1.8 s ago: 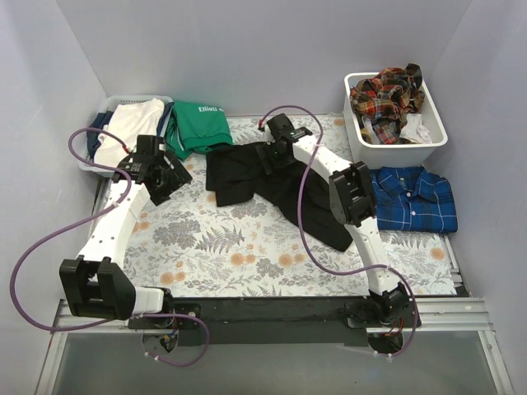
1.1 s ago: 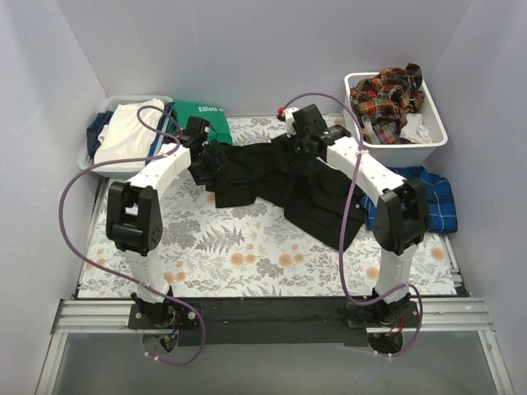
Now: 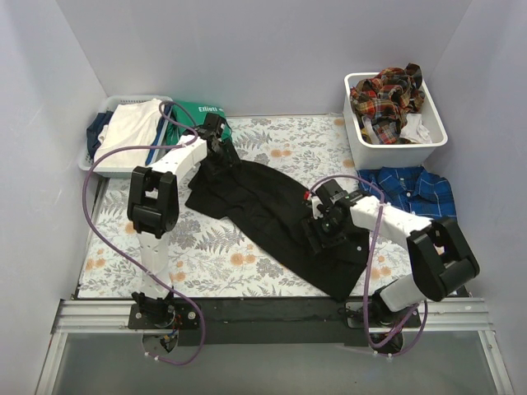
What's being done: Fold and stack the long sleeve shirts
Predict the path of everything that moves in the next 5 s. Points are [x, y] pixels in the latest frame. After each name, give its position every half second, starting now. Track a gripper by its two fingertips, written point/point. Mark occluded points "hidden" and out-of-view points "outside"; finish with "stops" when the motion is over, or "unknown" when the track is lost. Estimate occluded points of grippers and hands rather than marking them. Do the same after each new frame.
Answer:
black long sleeve shirt: [280, 221] [282, 227] [305, 221] [309, 211] [295, 199] [279, 197] [275, 199] [272, 202] stops
robot's left gripper: [224, 180]/[239, 172] [218, 198]/[234, 192] [257, 176]/[273, 171] [273, 155]/[289, 148] [252, 137]/[268, 129] [228, 104]/[247, 95] [220, 139]/[242, 130] [216, 186]/[238, 177] [208, 224]/[231, 214] [209, 242]/[231, 230] [210, 272]/[231, 260]
robot's right gripper: [310, 257]/[328, 251] [316, 286]/[335, 280] [319, 280]/[338, 274] [312, 252]/[333, 245] [300, 263]/[318, 255] [249, 276]/[262, 262] [251, 229]/[275, 213] [286, 244]/[301, 237] [280, 268]/[288, 263] [277, 286]/[283, 281] [295, 266]/[314, 263]

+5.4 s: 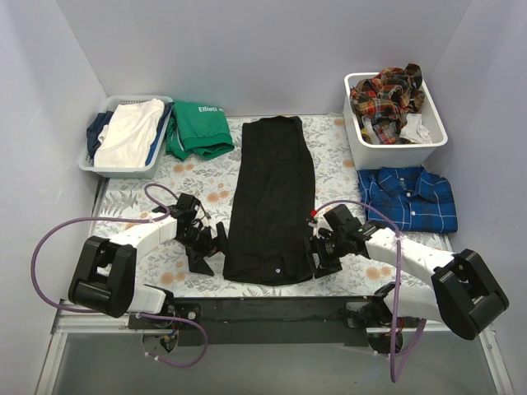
black long sleeve shirt: [272, 202] [273, 202] [272, 202] [272, 204] [272, 205] [272, 205] [273, 211] [274, 196] [273, 185] [273, 177] [273, 176]
robot's left gripper: [215, 274]/[235, 261] [222, 275]/[238, 262] [218, 269]/[235, 258] [225, 268]/[237, 260] [234, 270]/[234, 270] [232, 260]/[232, 260] [231, 267]/[231, 267] [239, 235]/[239, 235] [253, 187]/[253, 187] [252, 167]/[254, 166] [243, 144]/[253, 137]
robot's right gripper: [297, 277]/[314, 276] [294, 267]/[309, 269] [301, 266]/[317, 268] [296, 266]/[309, 269] [304, 274]/[305, 274] [308, 264]/[308, 264] [311, 272]/[311, 272] [305, 242]/[305, 242] [297, 199]/[297, 199] [300, 180]/[301, 180] [294, 152]/[301, 155]

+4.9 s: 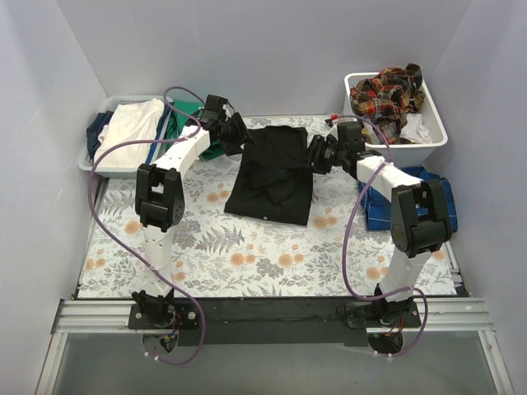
black long sleeve shirt: [273, 176] [273, 177] [273, 177] [273, 176] [273, 176] [273, 176] [273, 176] [274, 176] [271, 184] [265, 188] [265, 188]
robot's left gripper: [246, 151]/[256, 144] [236, 167]/[246, 160] [234, 193]/[244, 190] [239, 192]/[249, 189] [248, 173]/[257, 169] [267, 138]/[274, 132] [261, 148]/[270, 143] [254, 213]/[264, 209] [226, 193]/[241, 187] [191, 192]/[208, 180] [205, 213]/[223, 201]
robot's right gripper: [294, 164]/[301, 167] [299, 172]/[307, 174] [286, 206]/[295, 205] [286, 203]/[296, 201] [287, 182]/[296, 181] [299, 137]/[308, 137] [298, 167]/[307, 166] [290, 214]/[298, 212] [258, 238]/[264, 235] [215, 211]/[222, 207] [286, 175]/[299, 173]

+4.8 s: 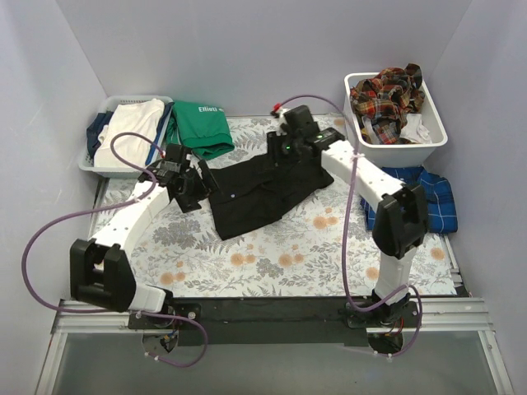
black long sleeve shirt: [265, 188] [265, 188] [264, 189] [275, 200] [277, 202] [278, 201] [274, 198] [263, 188] [260, 183] stops
robot's left gripper: [203, 206]/[221, 194] [207, 219]/[225, 208] [209, 214]/[227, 202] [202, 198]/[220, 186] [220, 205]/[235, 195] [231, 201]/[231, 200] [227, 193]/[227, 193] [221, 173]/[222, 173] [222, 173]/[222, 173] [225, 168]/[225, 167] [239, 158]/[240, 158]
robot's right gripper: [263, 168]/[273, 166] [294, 186]/[307, 184] [301, 201]/[313, 200] [305, 228]/[316, 226] [309, 221]/[320, 220] [293, 189]/[305, 188] [276, 211]/[286, 209] [274, 200]/[283, 198] [261, 182]/[271, 179] [259, 190]/[267, 188] [292, 181]/[301, 180]

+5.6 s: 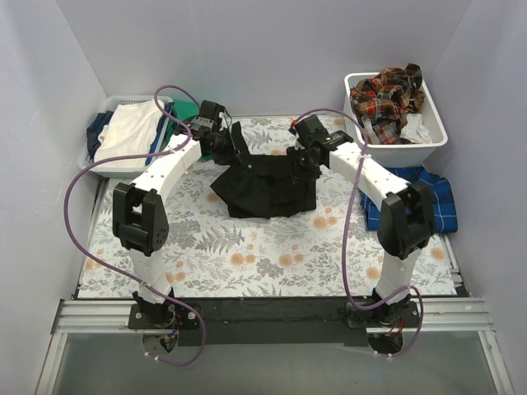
black long sleeve shirt: [265, 179] [254, 176] [245, 179] [248, 179] [253, 177] [257, 177] [260, 182] [259, 181] [259, 181] [258, 181] [260, 176]
robot's left gripper: [241, 163]/[241, 162] [228, 159]/[228, 158] [225, 161]/[226, 161] [229, 158]/[230, 158] [233, 157]/[235, 156] [250, 159]/[253, 158] [281, 171]/[283, 171] [224, 155]/[237, 149] [216, 162]/[228, 157] [211, 164]/[223, 158] [214, 170]/[225, 164]
robot's right gripper: [289, 183]/[299, 182] [261, 171]/[270, 170] [231, 201]/[239, 199] [256, 194]/[264, 193] [266, 170]/[276, 169] [279, 163]/[289, 163] [306, 153]/[319, 153] [270, 165]/[287, 165] [253, 175]/[267, 176] [257, 179]/[257, 179] [259, 159]/[259, 159]

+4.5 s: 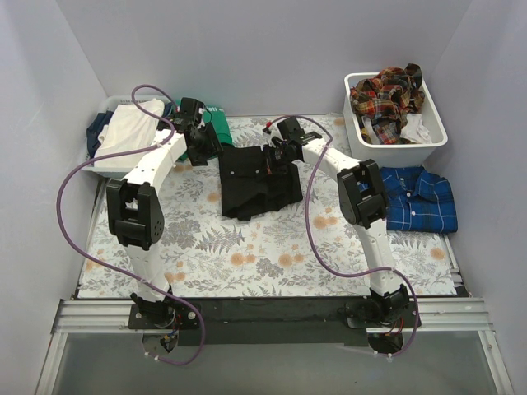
black long sleeve shirt: [258, 182] [259, 176] [272, 180] [283, 171] [287, 163] stops
robot's left gripper: [210, 164]/[222, 158] [213, 169]/[225, 164] [219, 167]/[229, 162] [236, 171]/[246, 167] [257, 178]/[267, 175] [263, 178]/[273, 176] [248, 184]/[260, 181] [224, 168]/[237, 163] [223, 173]/[235, 168] [222, 171]/[235, 166] [221, 169]/[239, 162]
robot's right gripper: [257, 180]/[257, 180] [257, 161]/[257, 161] [281, 172]/[281, 172] [296, 161]/[296, 161] [300, 152]/[300, 152] [301, 145]/[308, 146] [288, 149]/[296, 148] [272, 172]/[280, 171] [275, 180]/[282, 178] [293, 214]/[300, 213] [286, 187]/[294, 185]

